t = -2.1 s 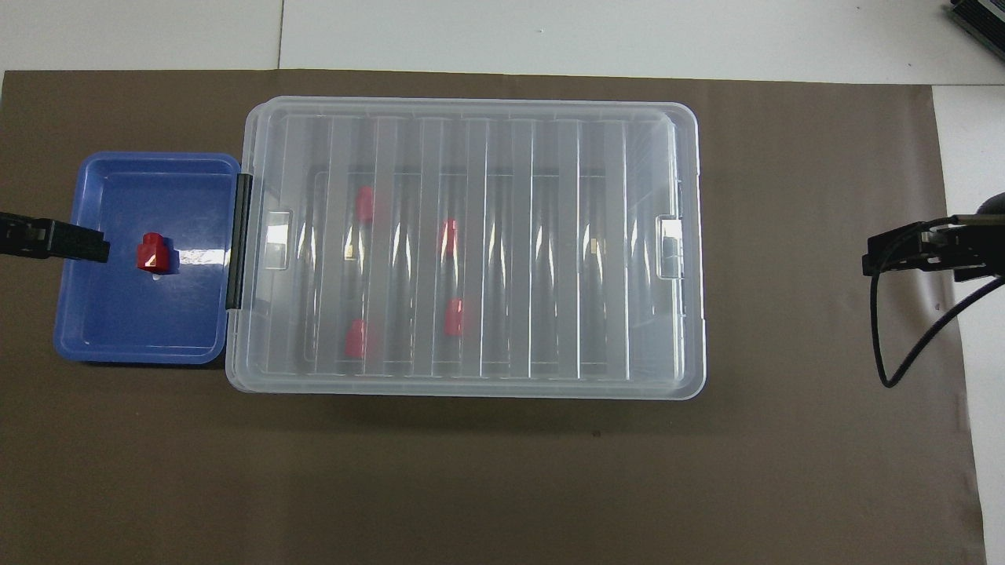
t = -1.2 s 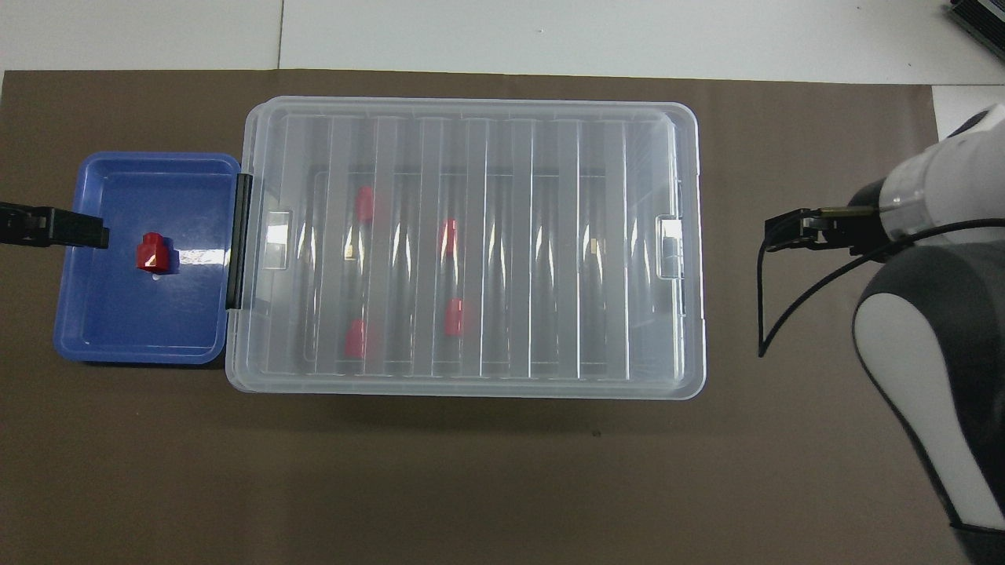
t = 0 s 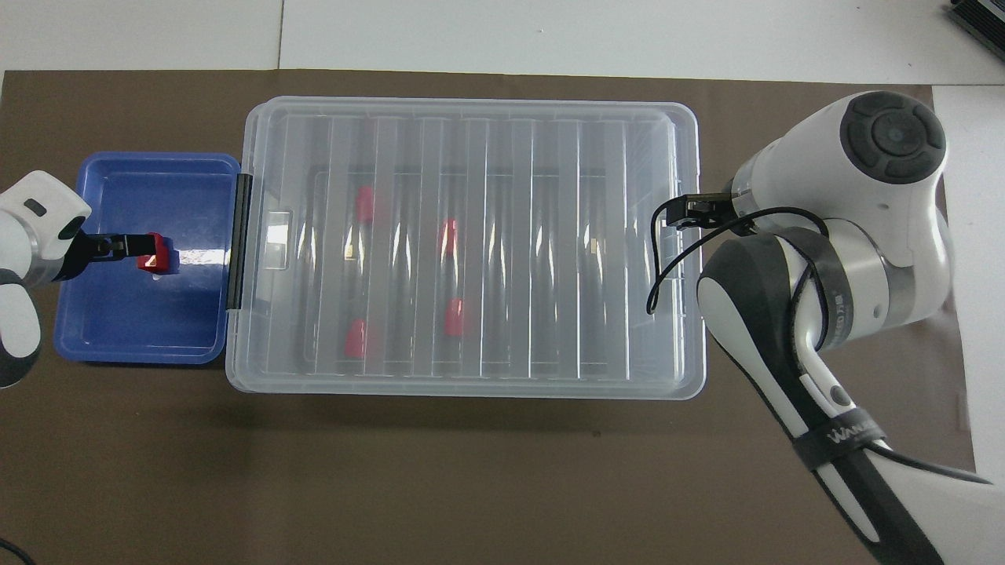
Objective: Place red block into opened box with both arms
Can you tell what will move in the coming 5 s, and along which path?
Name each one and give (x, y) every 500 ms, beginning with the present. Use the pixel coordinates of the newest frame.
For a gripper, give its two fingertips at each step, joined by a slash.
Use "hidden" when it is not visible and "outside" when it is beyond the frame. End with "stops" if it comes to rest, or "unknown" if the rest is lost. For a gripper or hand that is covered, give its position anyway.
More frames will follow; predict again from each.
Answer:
red block: (152, 253) (154, 253) (155, 253) (151, 253) (126, 218) (180, 193) (288, 213) (326, 248) (346, 269) (354, 274) (355, 273)
clear ribbed plastic lid: (470, 246) (503, 246) (531, 246) (570, 248) (587, 248) (612, 250) (633, 251) stops
robot's left gripper: (145, 244)/(81, 249) (177, 247)/(120, 253) (174, 247)/(128, 252) (163, 247)/(140, 250) (144, 206)/(116, 214) (202, 168)/(176, 186) (314, 197)/(291, 211) (335, 233)/(312, 243) (367, 260)/(344, 265) (365, 264)/(343, 268) (374, 260)/(332, 268)
robot's right gripper: (750, 224)/(683, 221) (784, 217)/(715, 216) (811, 217)/(742, 215) (855, 217)/(782, 219) (877, 213)/(802, 219) (906, 212)/(829, 222) (934, 209)/(854, 223) (941, 207)/(859, 221) (956, 225)/(869, 227) (972, 264)/(885, 253) (969, 267)/(883, 254)

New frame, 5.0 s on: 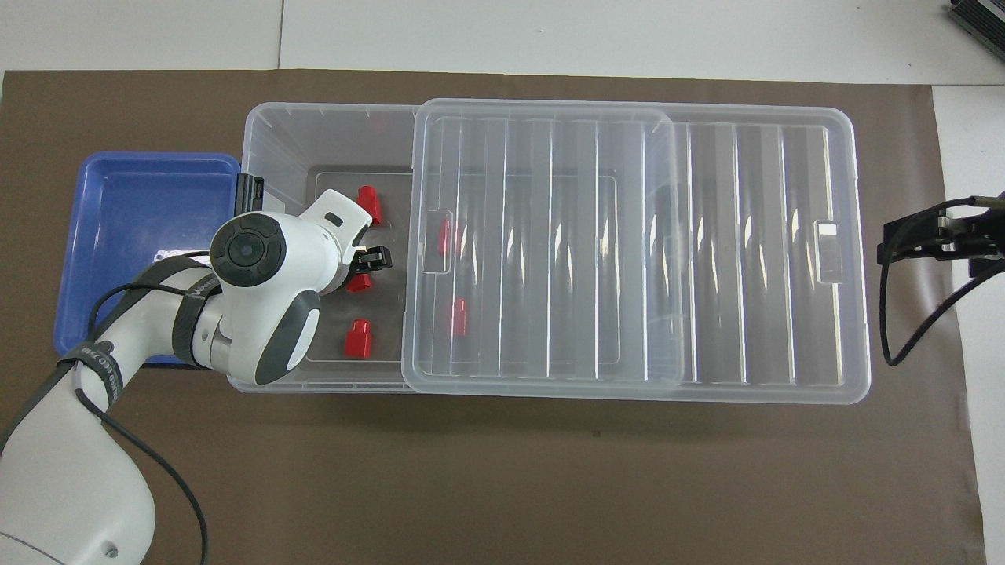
clear ribbed plastic lid: (636, 251) (636, 251) (636, 251) (636, 251) (636, 251) (636, 251) (636, 251) (631, 250) (596, 249) (551, 248) (515, 248)
robot's left gripper: (374, 260)/(332, 268) (376, 239)/(324, 256) (351, 216)/(289, 237) (313, 191)/(246, 218) (176, 193)/(96, 220) (103, 229)/(12, 239) (43, 256)/outside (75, 250)/outside (61, 256)/outside (65, 255)/outside (83, 253)/outside
robot's right gripper: (970, 266)/(884, 254) (969, 264)/(881, 256) (960, 261)/(874, 258) (959, 261)/(873, 258) (944, 254)/(908, 254) (968, 246)/(967, 246) (911, 230)/(910, 230) (862, 221)/(861, 221) (822, 219)/(822, 219) (773, 217)/(773, 218) (744, 220)/(743, 220)

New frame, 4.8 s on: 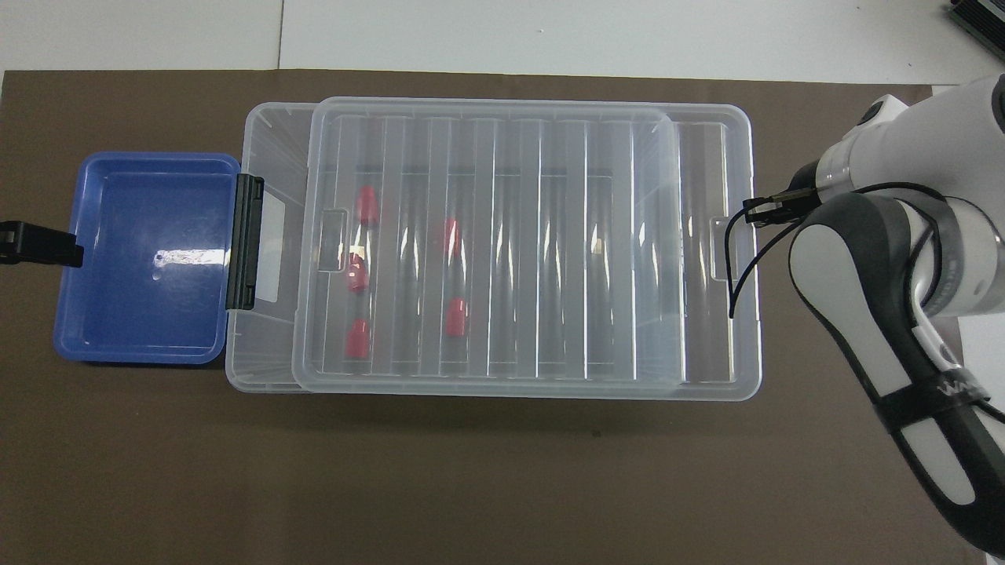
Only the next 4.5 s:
clear ribbed plastic lid: (529, 248) (500, 248) (488, 248) (479, 248) stops
robot's left gripper: (70, 254)/outside (93, 253)/(2, 248) (92, 253)/(1, 248) (93, 253)/(2, 248) (107, 252)/(16, 247) stops
robot's right gripper: (755, 219)/(755, 219) (727, 221)/(727, 221) (716, 221)/(716, 221) (707, 224)/(707, 224) (731, 216)/(712, 218) (874, 204)/(800, 207) (965, 263)/(878, 259) (962, 276)/(875, 273) (963, 277)/(876, 273) (975, 277)/(886, 274)

